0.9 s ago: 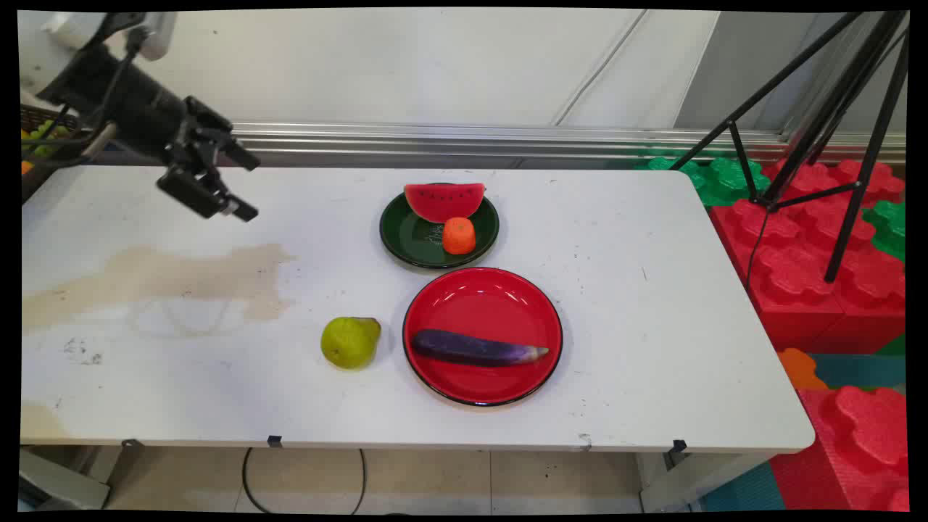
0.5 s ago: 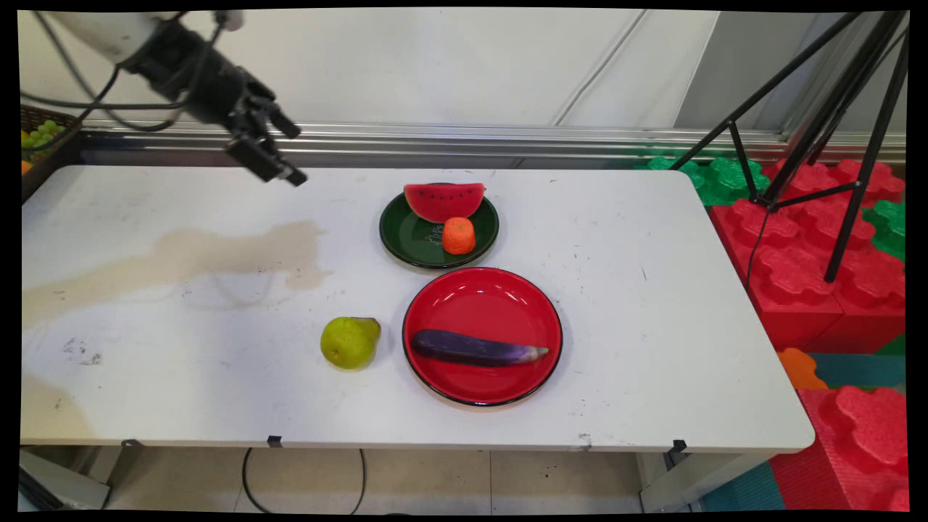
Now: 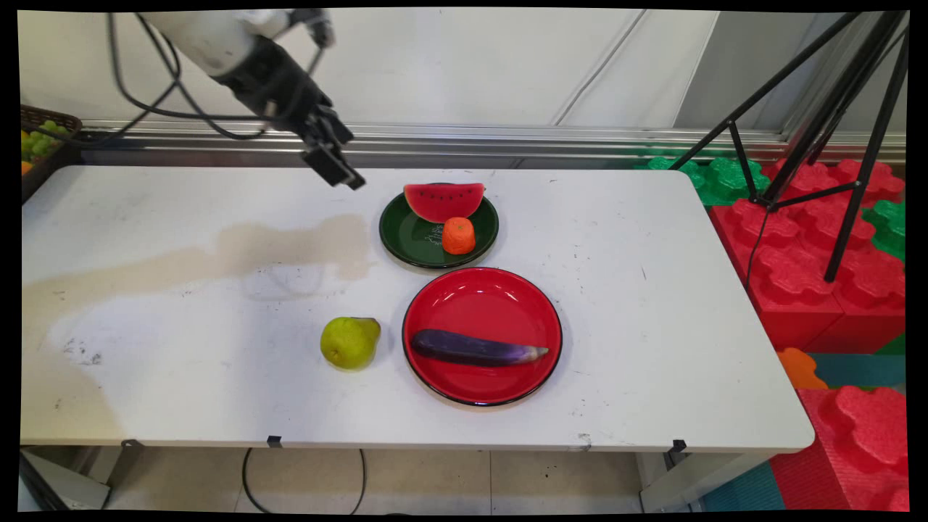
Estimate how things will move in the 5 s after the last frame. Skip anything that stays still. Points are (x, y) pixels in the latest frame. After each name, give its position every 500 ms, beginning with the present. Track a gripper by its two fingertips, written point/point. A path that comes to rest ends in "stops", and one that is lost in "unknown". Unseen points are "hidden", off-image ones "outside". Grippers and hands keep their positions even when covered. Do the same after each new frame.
small orange fruit: (458, 235) (458, 235) (458, 235) (458, 235) (458, 235) (459, 235) (454, 226) (436, 192) (394, 168) (346, 182) (324, 205)
black robot gripper: (360, 184)/(349, 139) (399, 206)/(389, 164) (430, 223)/(419, 183) (455, 239)/(445, 201) (469, 248)/(459, 214) (470, 250)/(462, 222) (465, 239)/(458, 216) (447, 205)/(442, 182) (404, 182)/(401, 159) (355, 197)/(353, 173) (335, 218)/(333, 196)

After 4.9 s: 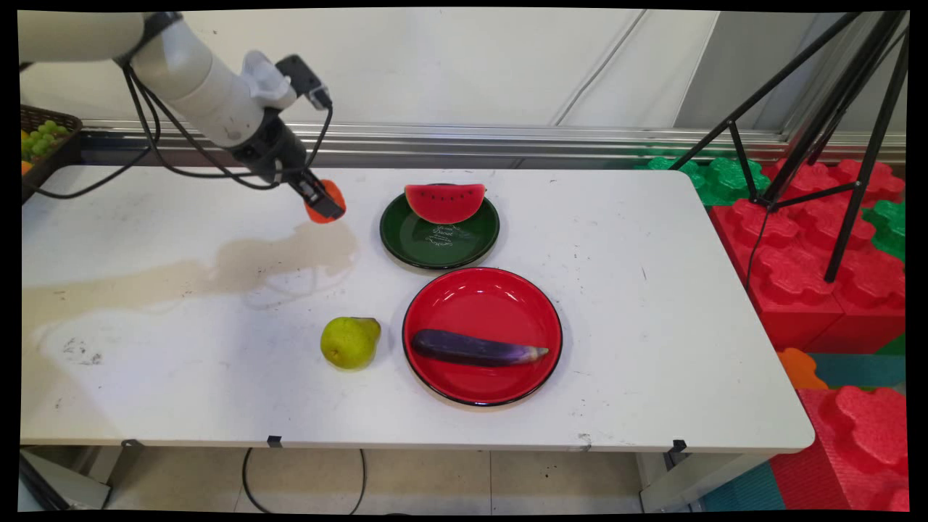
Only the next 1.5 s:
small orange fruit: (325, 202) (323, 216) (320, 230) (319, 239)
black robot gripper: (335, 215)/(334, 193) (334, 228)/(332, 206) (334, 241)/(331, 220) (334, 249)/(331, 229)

